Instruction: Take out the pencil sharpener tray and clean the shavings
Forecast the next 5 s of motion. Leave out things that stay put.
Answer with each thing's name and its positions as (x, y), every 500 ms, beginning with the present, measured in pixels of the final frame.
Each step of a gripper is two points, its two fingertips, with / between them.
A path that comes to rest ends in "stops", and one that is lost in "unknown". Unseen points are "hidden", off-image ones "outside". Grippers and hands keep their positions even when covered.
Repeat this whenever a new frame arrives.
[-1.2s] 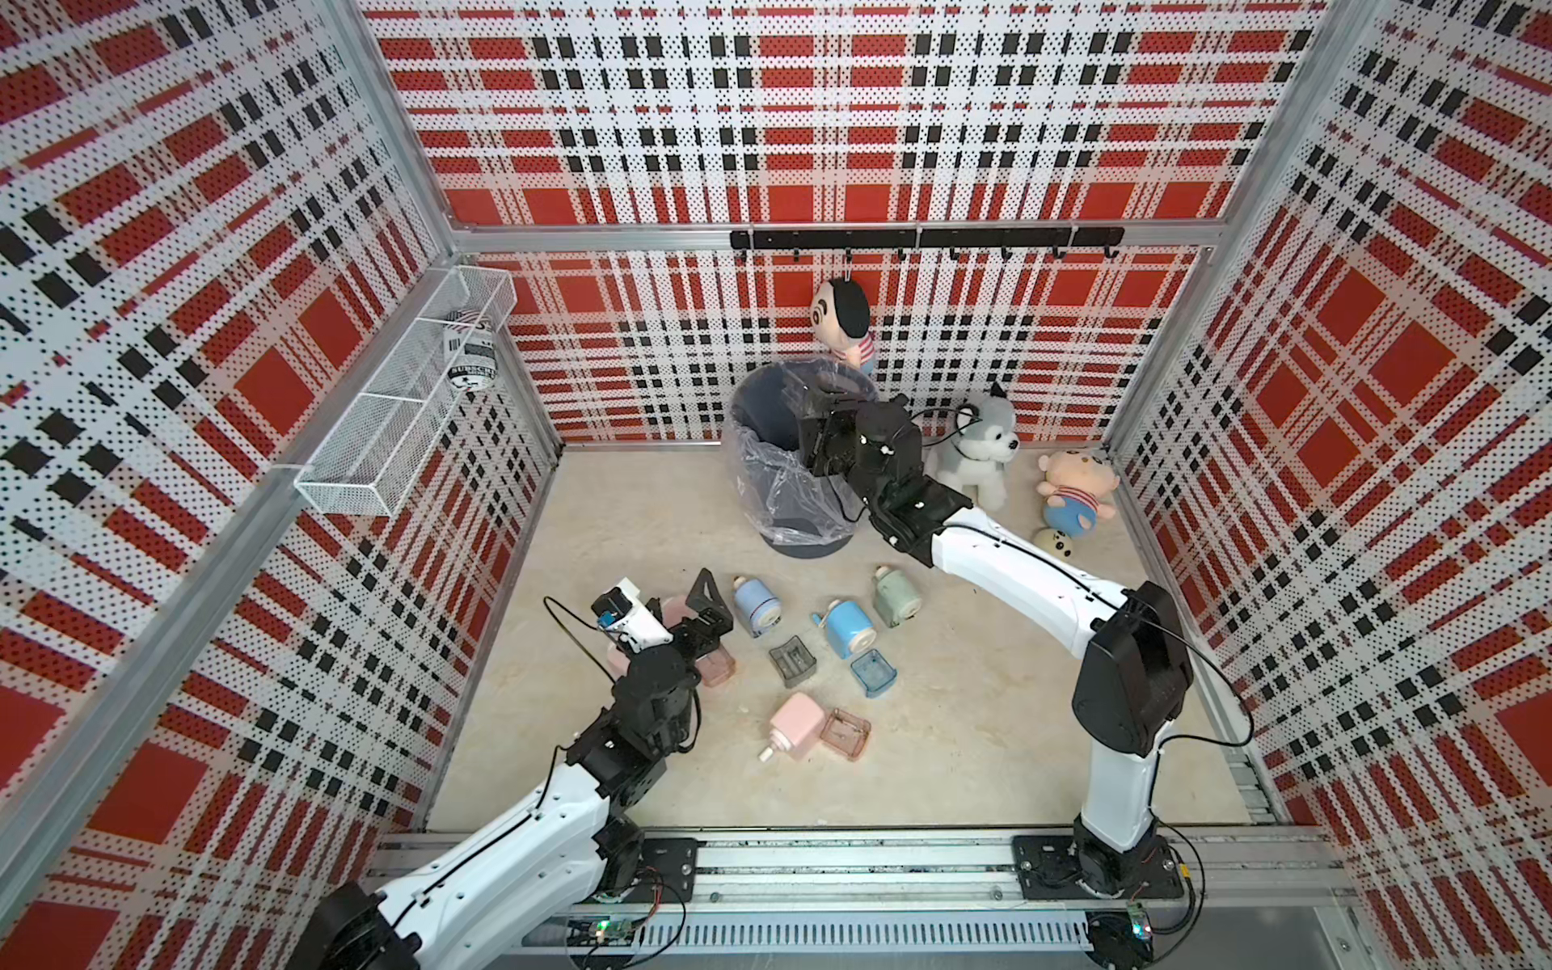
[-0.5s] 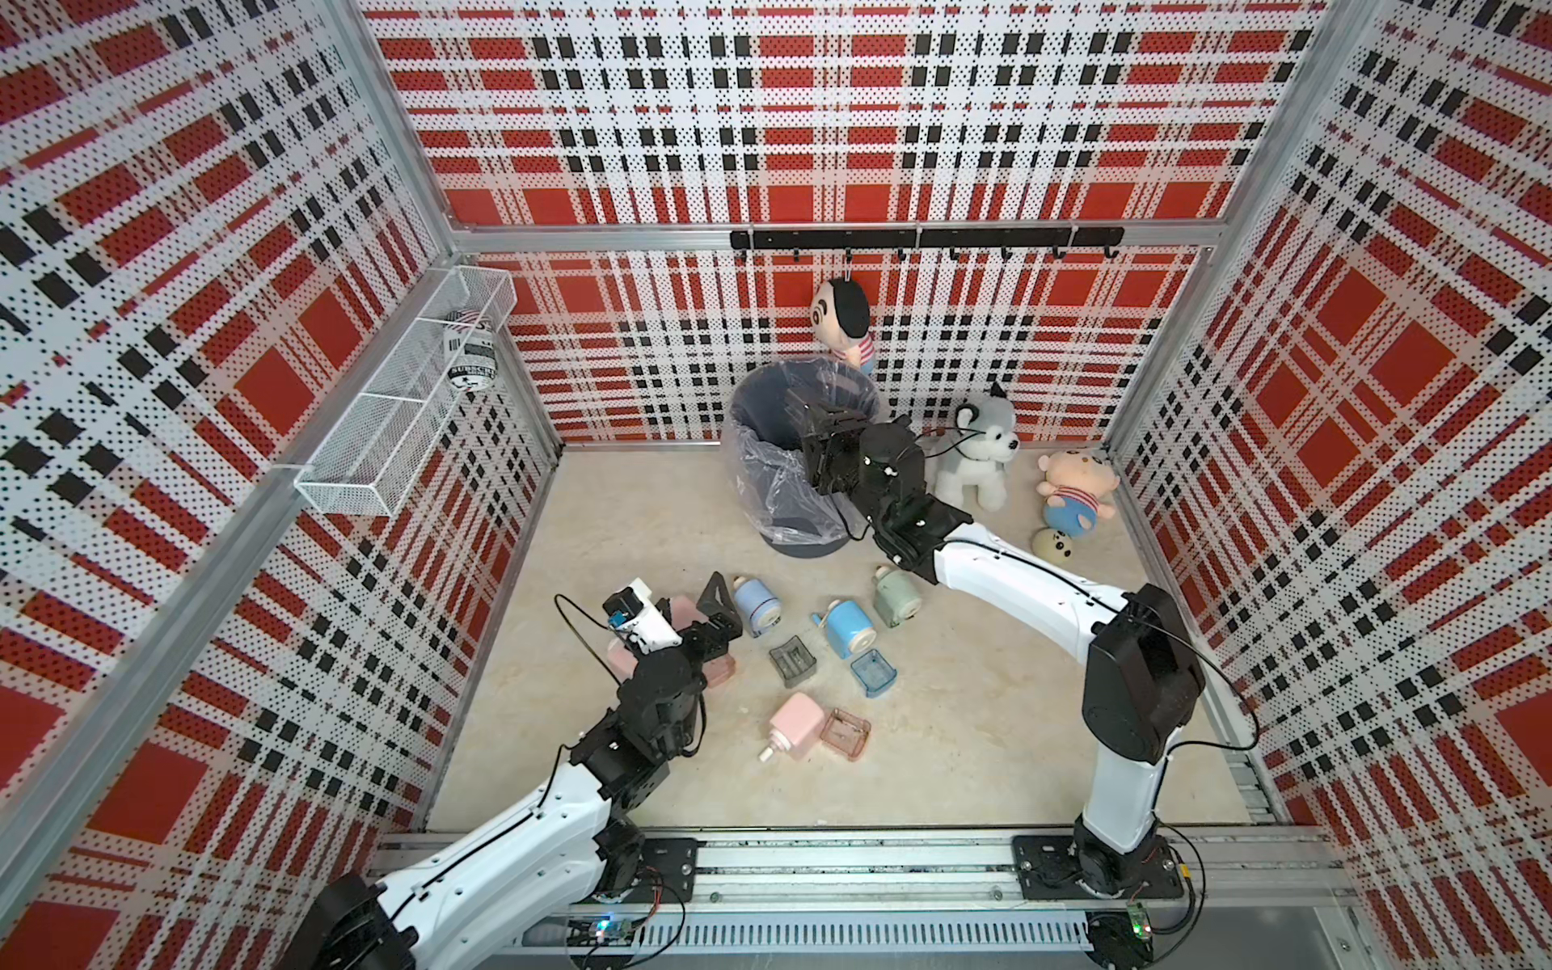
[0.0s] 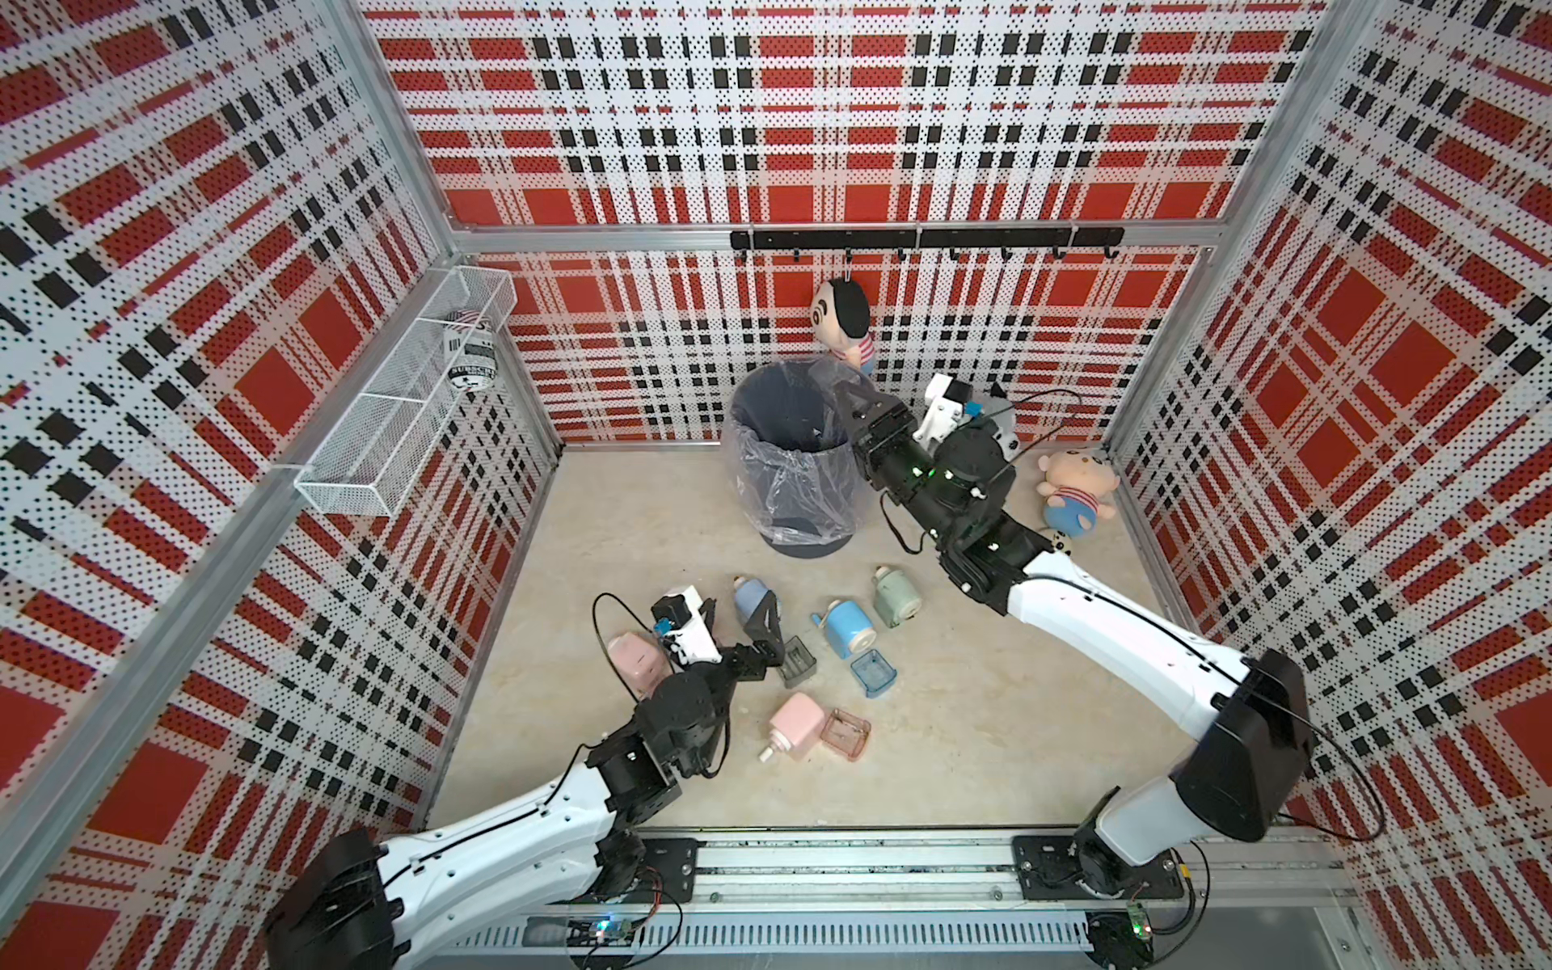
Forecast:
translucent grey sharpener tray: (851, 395) (912, 470) (944, 578) (949, 644) (936, 656) (924, 650) stops
robot's left gripper: (713, 601)/(773, 595) (747, 593)/(808, 596) (754, 588)/(812, 590) (758, 589)/(814, 591) (757, 589)/(814, 590) (756, 586)/(812, 588) (756, 586)/(812, 588) (753, 584)/(810, 585) (721, 573)/(781, 573) (644, 540)/(710, 522) (553, 600)/(613, 566)
robot's right gripper: (839, 387)/(846, 411) (908, 493)/(931, 495) (941, 601)/(970, 595) (944, 661)/(973, 658) (925, 673)/(956, 667) (911, 664)/(942, 656) (909, 676)/(946, 665) (899, 664)/(953, 649) (930, 641)/(979, 621) (927, 583)/(988, 555) (1004, 542)/(1072, 537)

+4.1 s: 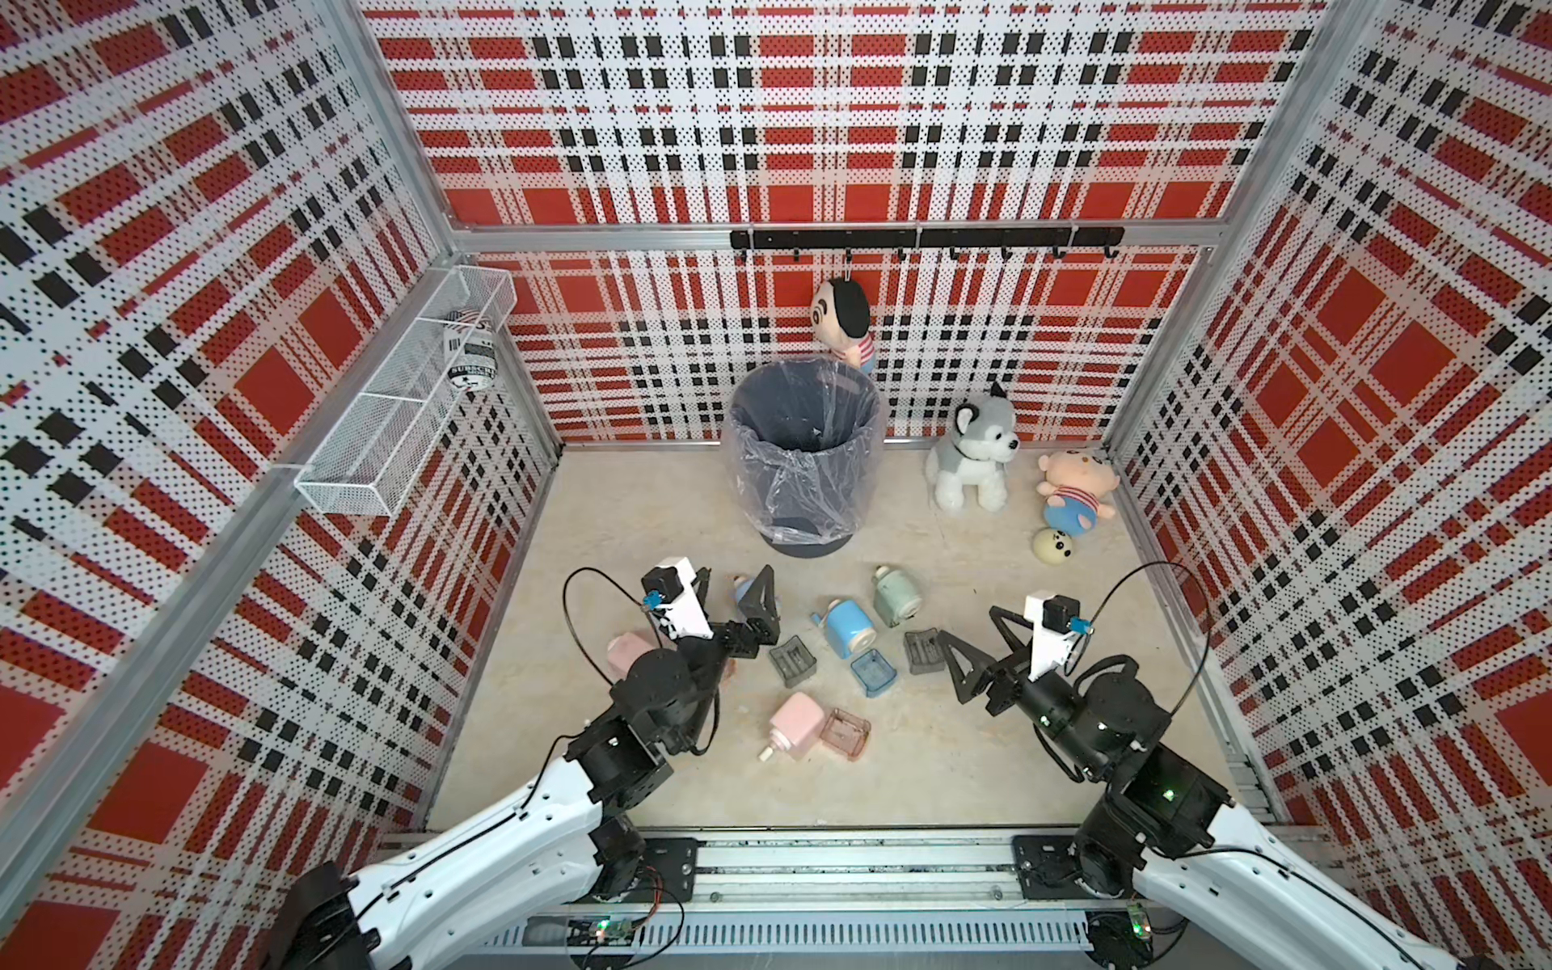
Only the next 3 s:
robot's left gripper: (709, 571)/(771, 570) (617, 542)/(681, 518) (557, 606)/(617, 574) (563, 612)/(626, 586) (571, 593)/(633, 568) (577, 574)/(640, 554) (581, 572)/(644, 553)
robot's right gripper: (938, 636)/(987, 613) (927, 568)/(990, 542) (1026, 551)/(1094, 552) (1048, 577)/(1110, 593) (1056, 578)/(1118, 597) (1032, 553)/(1094, 562) (1025, 557)/(1087, 564)

